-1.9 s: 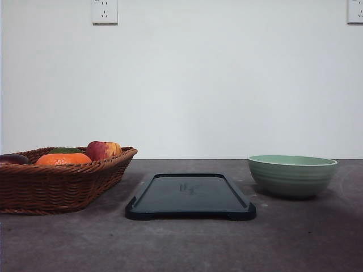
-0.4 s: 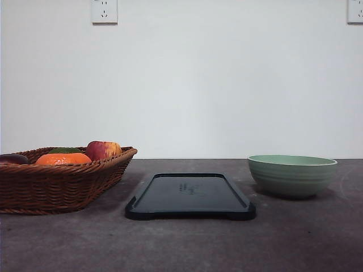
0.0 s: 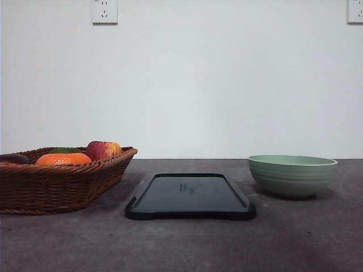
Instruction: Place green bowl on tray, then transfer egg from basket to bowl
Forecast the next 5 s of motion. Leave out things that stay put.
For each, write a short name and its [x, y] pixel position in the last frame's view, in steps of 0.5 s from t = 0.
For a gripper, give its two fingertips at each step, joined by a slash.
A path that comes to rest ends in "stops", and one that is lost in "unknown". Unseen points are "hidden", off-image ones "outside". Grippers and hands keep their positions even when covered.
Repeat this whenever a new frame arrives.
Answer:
green bowl: [292, 176] [292, 176] [292, 176] [292, 176] [292, 176] [292, 176] [282, 149] [200, 129] [181, 156] [185, 175] [185, 175]
robot's left gripper: outside outside outside outside/[1, 81] stops
robot's right gripper: outside [337, 76]/[338, 76] [325, 103]/[335, 106] [333, 113]/[352, 118] [324, 136]/[342, 140] [329, 174]/[330, 174] [314, 145]/[314, 145] [214, 113]/[214, 113] [208, 148]/[208, 148] [205, 159]/[214, 161] [208, 105]/[216, 107]

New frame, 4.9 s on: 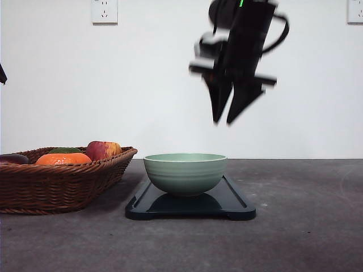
brown egg: hidden hidden hidden hidden hidden hidden hidden [61, 137] [120, 123] [173, 131] [183, 159]
robot's left gripper: outside/[0, 81] outside/[0, 81] outside/[5, 81] [21, 105]/[45, 97] [59, 142]/[82, 138] [53, 177]/[77, 175] [58, 181]/[68, 180] [62, 162]/[71, 161] [132, 98]/[138, 96] [187, 126]/[194, 125] [190, 164]/[197, 164]
robot's right gripper: [212, 124]/[221, 125] [214, 102]/[223, 105] [272, 95]/[281, 98] [285, 95]/[294, 98] stops

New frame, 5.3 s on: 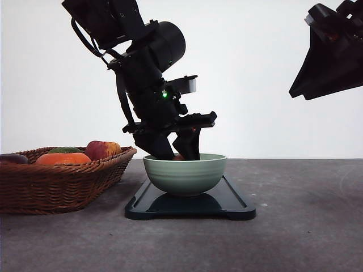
robot's left gripper: [190, 171]/[197, 171] [187, 174]/[206, 175] [172, 127]/[192, 122] [100, 92]/[120, 84] [11, 110]/[36, 101] [17, 110]/[17, 110] outside outside outside stops
robot's right gripper: [287, 96]/[297, 98] [288, 84]/[298, 86] [291, 81]/[301, 84] [293, 86]/[303, 88] [294, 87]/[304, 89] [296, 83]/[297, 83] [296, 83]/[297, 83] [296, 83]/[297, 83] [296, 82]/[297, 82] [299, 79]/[299, 79] outside

